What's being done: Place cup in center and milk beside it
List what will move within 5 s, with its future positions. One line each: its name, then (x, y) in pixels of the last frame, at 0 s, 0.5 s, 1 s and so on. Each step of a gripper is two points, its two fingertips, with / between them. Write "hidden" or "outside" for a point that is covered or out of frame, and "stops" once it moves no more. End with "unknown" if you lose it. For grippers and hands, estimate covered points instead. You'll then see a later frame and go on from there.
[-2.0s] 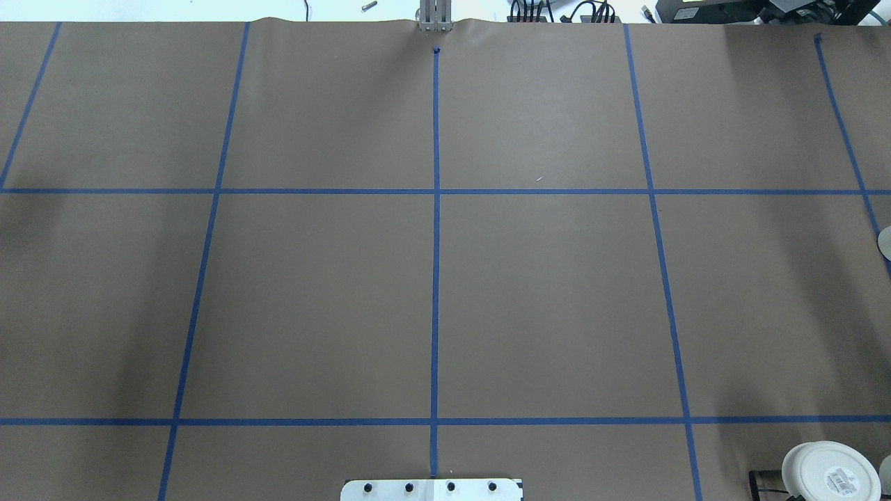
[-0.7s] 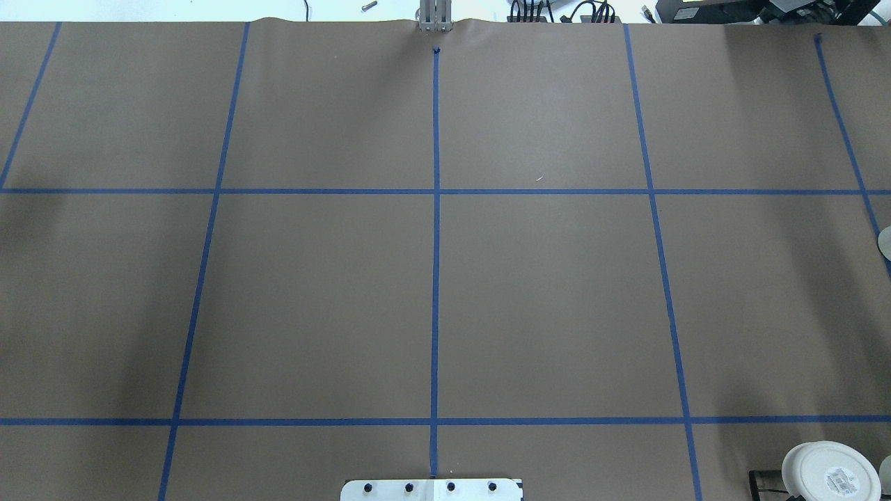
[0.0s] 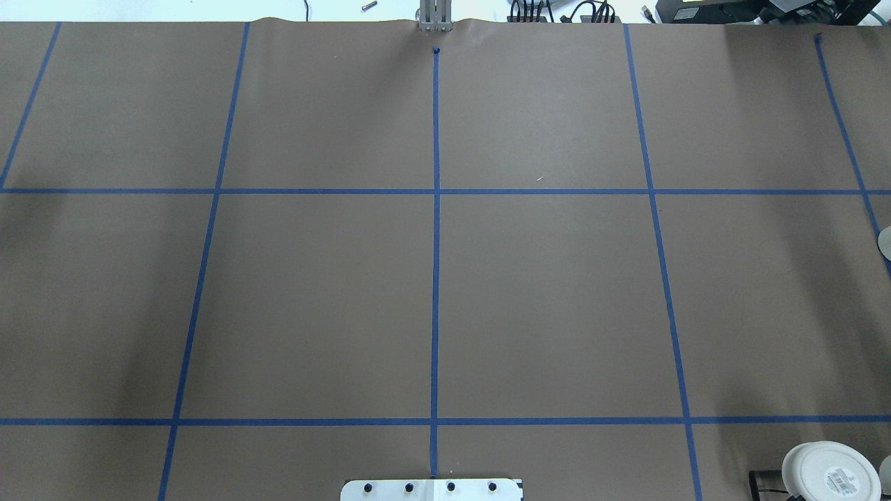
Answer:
white mug: (887, 244) (887, 244) (887, 244) (887, 244) (887, 244) (887, 244) (887, 244) (887, 244) (887, 243) (887, 226) (859, 178)

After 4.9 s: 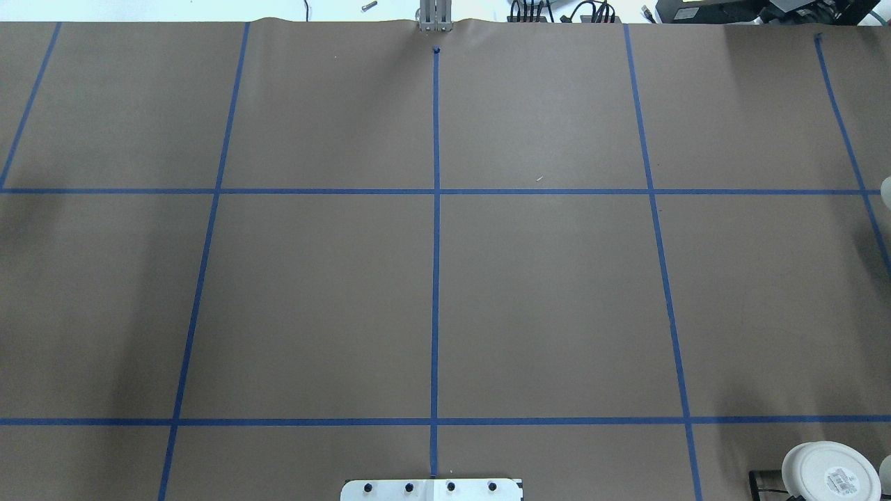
white mug: (888, 192) (767, 134) (646, 76) (576, 94) (472, 147) (462, 167) (462, 175) stops
right gripper: outside outside (649, 57)/(657, 61) (594, 85)/(602, 89) (487, 136)/(495, 140) (476, 156)/(485, 160) (467, 156)/(489, 159) (453, 144)/(500, 146) (492, 116)/(549, 121) (611, 100)/(667, 106) (702, 114)/(757, 113)

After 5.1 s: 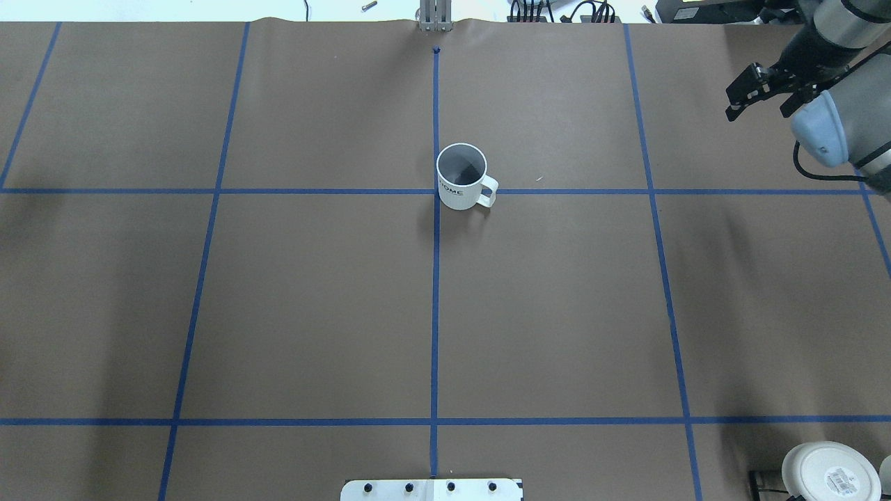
blue and white milk carton: hidden hidden hidden hidden hidden hidden hidden (4, 141) (150, 106) (301, 116) (377, 138)
left gripper: outside outside outside outside outside outside outside outside (111, 58)/(159, 58) (256, 77)/(301, 75) (344, 105)/(385, 103)
right gripper: (729, 118)/(784, 116) (745, 129)/(799, 123) (745, 131)/(799, 125) (742, 131)/(796, 126) (739, 131)/(794, 126) (737, 130)/(791, 126) (737, 130)/(791, 125) (739, 132)/(793, 127) (750, 143)/(805, 136) (756, 149)/(811, 142) (757, 150)/(812, 144)

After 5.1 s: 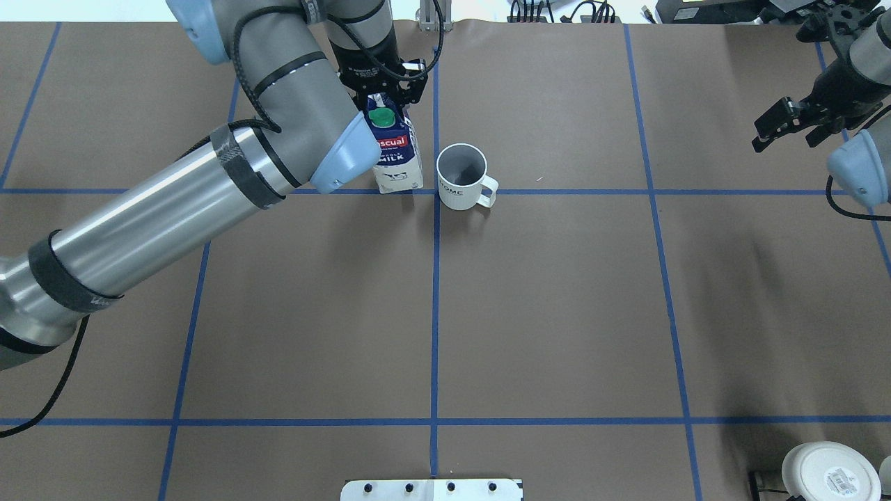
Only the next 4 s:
blue and white milk carton: (394, 145) (401, 154) (408, 161) stops
left gripper: (363, 114)/(404, 111) (373, 125)/(415, 122) (381, 135)/(425, 132) outside outside outside outside outside outside
right gripper: (757, 150)/(812, 145) (756, 150)/(809, 145) (758, 150)/(810, 145) (796, 149)/(838, 143) (833, 147)/(866, 142) (866, 146)/(890, 141) outside outside outside

